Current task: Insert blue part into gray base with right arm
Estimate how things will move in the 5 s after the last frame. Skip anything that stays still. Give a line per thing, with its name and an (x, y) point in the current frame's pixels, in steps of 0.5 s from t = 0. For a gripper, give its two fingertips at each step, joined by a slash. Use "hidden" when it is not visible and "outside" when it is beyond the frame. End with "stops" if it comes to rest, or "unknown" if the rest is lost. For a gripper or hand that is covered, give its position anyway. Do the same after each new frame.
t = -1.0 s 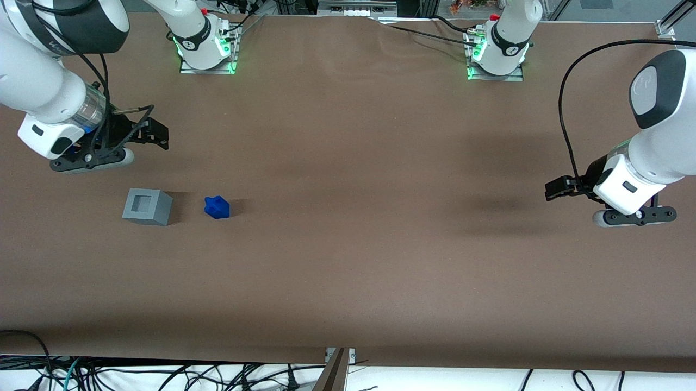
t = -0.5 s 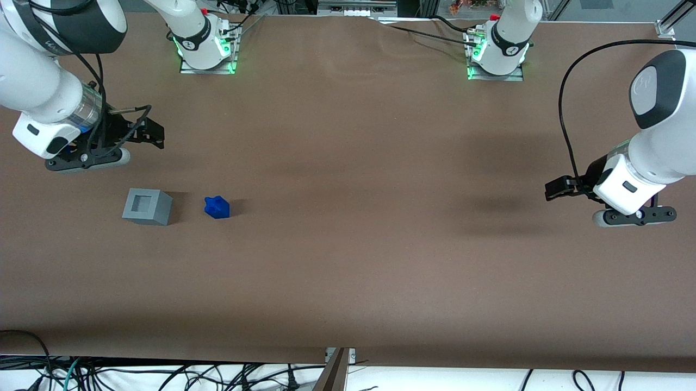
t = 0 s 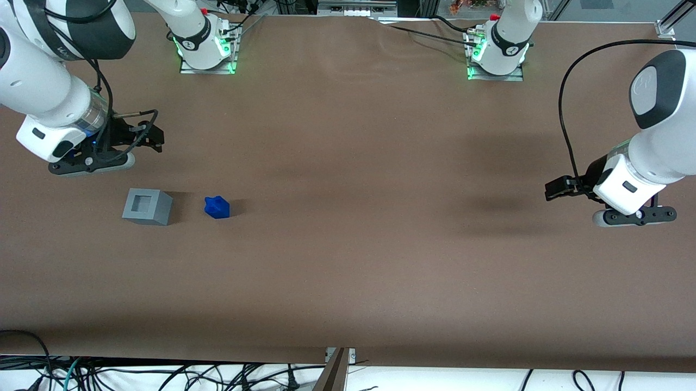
blue part: (217, 207) (217, 207) (217, 207) (217, 207) (217, 207) (217, 207) (217, 207) (217, 207) (206, 206) (192, 203) (177, 201)
gripper: (117, 155)/(157, 148) (117, 155)/(158, 149) (119, 154)/(159, 148) (118, 153)/(158, 147) (136, 171)/(173, 165) (175, 206)/(206, 201) (188, 212)/(217, 208) (201, 210)/(230, 207) (206, 210)/(227, 208) (204, 210)/(220, 209) (161, 200)/(178, 199)

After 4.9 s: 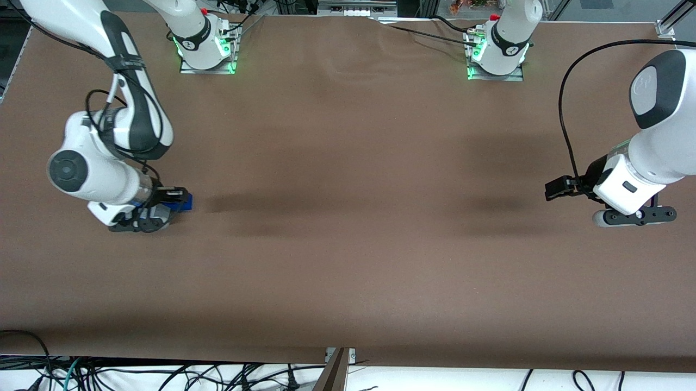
blue part: (179, 201) (165, 199) (150, 197) (135, 194) (135, 197) stops
gripper: (169, 202)/(185, 200) (137, 199)/(155, 197) (128, 198)/(145, 197) (122, 197)/(138, 196) (122, 199)/(139, 198) (123, 202)/(139, 201) (123, 203)/(139, 202) (124, 206)/(141, 206) (116, 209)/(145, 207) (101, 205)/(135, 202) (85, 176)/(122, 170)

